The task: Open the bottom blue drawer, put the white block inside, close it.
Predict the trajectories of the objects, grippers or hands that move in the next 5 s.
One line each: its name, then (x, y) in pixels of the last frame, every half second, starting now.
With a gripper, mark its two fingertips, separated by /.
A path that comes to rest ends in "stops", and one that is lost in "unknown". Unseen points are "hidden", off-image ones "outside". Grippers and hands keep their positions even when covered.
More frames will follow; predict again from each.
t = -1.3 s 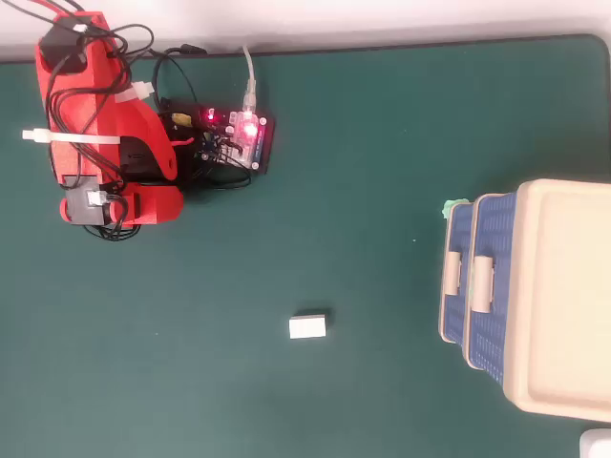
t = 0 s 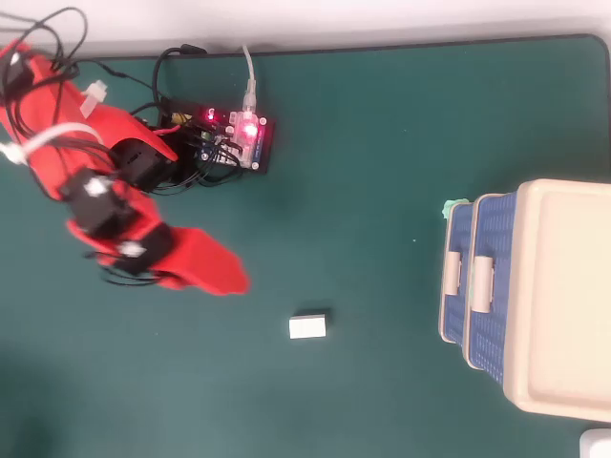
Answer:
blue drawer with beige handle: (505, 281) (505, 281) (505, 281) (505, 281) (505, 281) (487, 279) (463, 275) (439, 272) (425, 270) stops
red robot gripper: (247, 285)/(236, 281) (379, 266)/(365, 269) (432, 266)/(416, 274) (462, 268)/(447, 276) (461, 298)/(449, 293) (440, 296)/(432, 290) (379, 316)/(369, 292) (317, 335)/(305, 294) (293, 355)/(281, 304) (305, 356)/(297, 310) (312, 350)/(304, 312)

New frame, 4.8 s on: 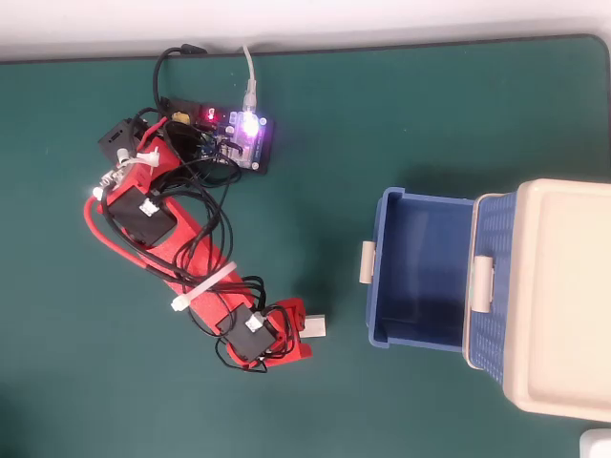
white block: (307, 326) (309, 328) (302, 327) (330, 321) (405, 279) (435, 239) (438, 239) (447, 239) hidden hidden hidden
blue drawer with beige handle: (425, 270) (425, 270) (425, 270) (425, 270) (425, 270) (425, 270) (427, 270) (450, 274) (505, 281) stops
red robot gripper: (309, 353)/(302, 310) (316, 346)/(308, 315) (308, 345)/(300, 315) (339, 345)/(322, 310) (417, 290)/(404, 274) (411, 268)/(397, 256) (352, 289)/(345, 281) (399, 291)/(394, 284) (413, 317)/(403, 306) (222, 352)/(206, 337) (202, 284)/(192, 273)

